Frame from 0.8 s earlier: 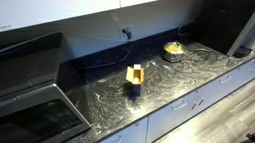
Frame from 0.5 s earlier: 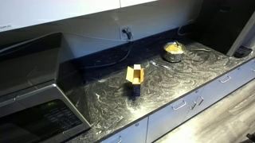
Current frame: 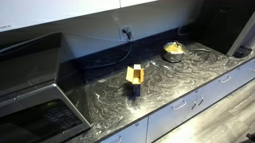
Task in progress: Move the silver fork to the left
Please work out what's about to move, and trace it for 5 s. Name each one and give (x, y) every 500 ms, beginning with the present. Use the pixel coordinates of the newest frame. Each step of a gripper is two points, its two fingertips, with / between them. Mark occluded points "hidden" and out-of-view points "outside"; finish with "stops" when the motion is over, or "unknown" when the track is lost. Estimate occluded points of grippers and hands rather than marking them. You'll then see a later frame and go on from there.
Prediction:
gripper: outside (251, 24)/(250, 30) (216, 29)/(213, 37) (201, 34)/(197, 42) (196, 36)/(192, 43) (192, 39)/(188, 46) (188, 48)/(184, 55) (182, 52)/(178, 60) (178, 56)/(173, 63) (174, 58)/(170, 65) (172, 60)/(168, 65)

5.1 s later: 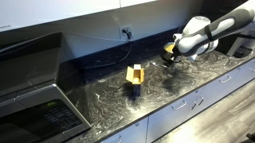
silver fork: (163, 66) (163, 66) (163, 66) (163, 66) (162, 66) (164, 66) (160, 74) (157, 80) (157, 84) stops
gripper: (171, 60)/(168, 66) (169, 63)/(166, 67) (168, 64)/(166, 68) (167, 66)/(166, 67) (165, 66)/(165, 67) (169, 66)/(168, 67) (166, 74)/(165, 75) (162, 81)/(161, 82) (162, 80)/(160, 85) (166, 72)/(162, 82) (173, 63)/(169, 73)

